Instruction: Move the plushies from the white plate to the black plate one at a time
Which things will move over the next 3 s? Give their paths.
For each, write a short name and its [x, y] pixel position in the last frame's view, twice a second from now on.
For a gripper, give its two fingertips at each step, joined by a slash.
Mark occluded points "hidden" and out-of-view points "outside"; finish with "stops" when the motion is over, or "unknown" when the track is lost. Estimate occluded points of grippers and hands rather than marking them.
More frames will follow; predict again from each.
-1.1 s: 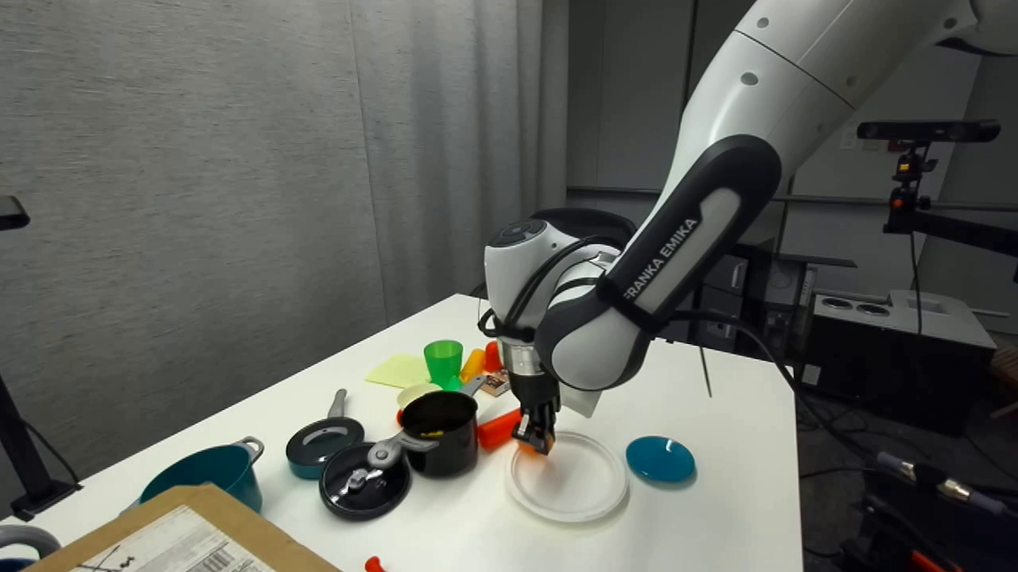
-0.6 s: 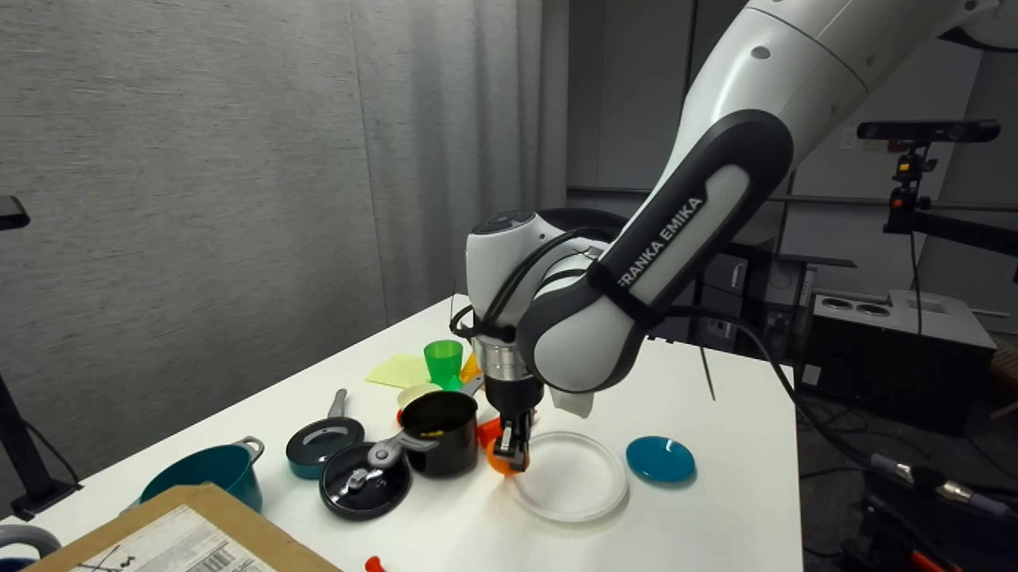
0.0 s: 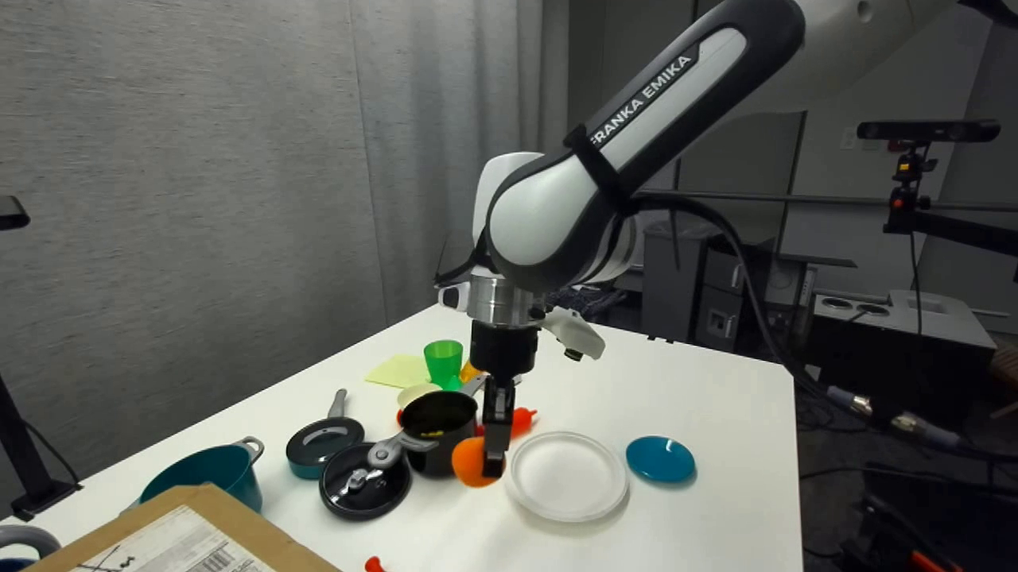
gripper: [494, 468]/[494, 475] [552, 542]/[555, 547] outside outside outside outside [566, 444]/[608, 475]

